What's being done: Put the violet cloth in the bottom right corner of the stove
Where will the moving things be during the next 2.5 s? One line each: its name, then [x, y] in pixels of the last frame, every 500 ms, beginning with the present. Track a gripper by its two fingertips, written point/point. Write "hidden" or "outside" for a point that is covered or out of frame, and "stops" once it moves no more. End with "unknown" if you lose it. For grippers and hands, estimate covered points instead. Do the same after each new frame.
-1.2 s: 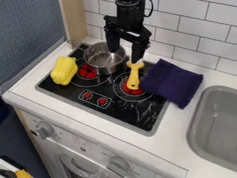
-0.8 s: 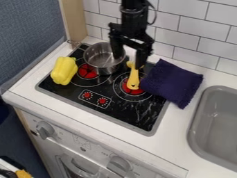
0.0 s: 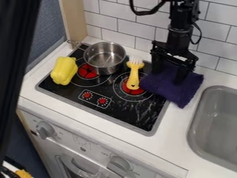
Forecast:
violet cloth: [172, 83] [173, 84] [164, 106] [160, 116] stops
black robot gripper: [156, 73]/[177, 83] [156, 75]/[178, 86] [141, 99]/[162, 114] [130, 111]/[153, 129] [129, 96]/[154, 113] [129, 81]/[155, 98]

